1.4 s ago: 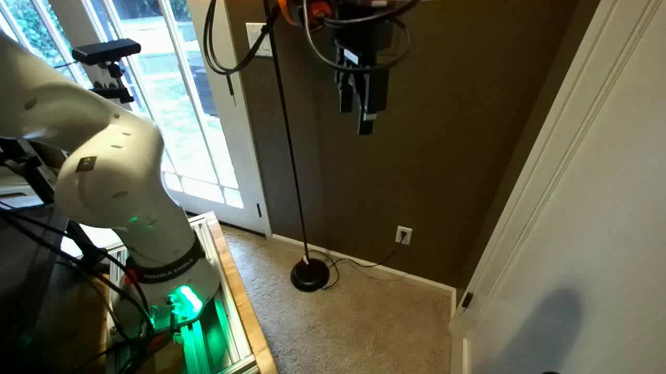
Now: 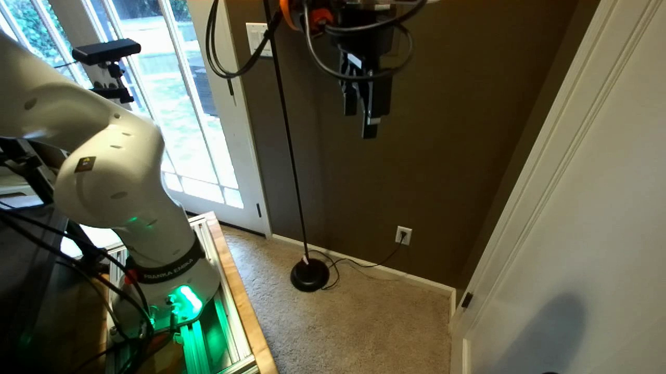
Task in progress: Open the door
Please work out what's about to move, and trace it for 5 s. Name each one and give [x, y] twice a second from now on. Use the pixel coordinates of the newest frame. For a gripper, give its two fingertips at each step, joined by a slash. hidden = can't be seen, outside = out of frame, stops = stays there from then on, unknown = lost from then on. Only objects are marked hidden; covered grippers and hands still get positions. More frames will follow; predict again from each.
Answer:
gripper: [370, 138]/[353, 117] [402, 188]/[390, 155] [443, 248]/[437, 206] [466, 307]/[460, 257] [503, 341]/[486, 285] [502, 335]/[485, 281] [525, 352]/[510, 294] outside/[527, 322] outside/[539, 344] outside/[545, 367] outside

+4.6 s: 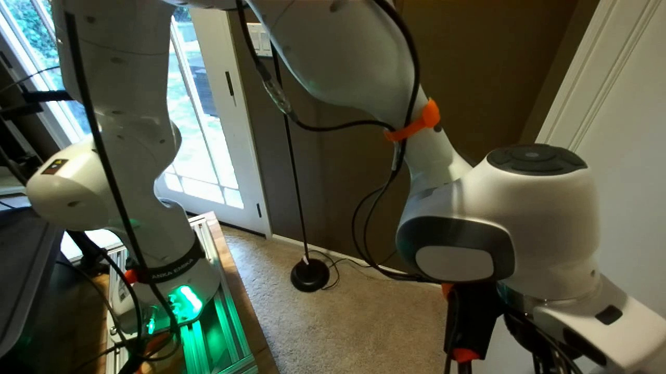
white door with dark knobs: [585, 223] [585, 223] [585, 223] [585, 223] [585, 223] [585, 223] [583, 220] [581, 215] [553, 197] [519, 175] [496, 170]
gripper: outside/[546, 371] outside outside outside outside outside outside [486, 364]/[483, 355] [434, 333]/[435, 324] [387, 314]/[392, 292] [373, 282]/[371, 257]

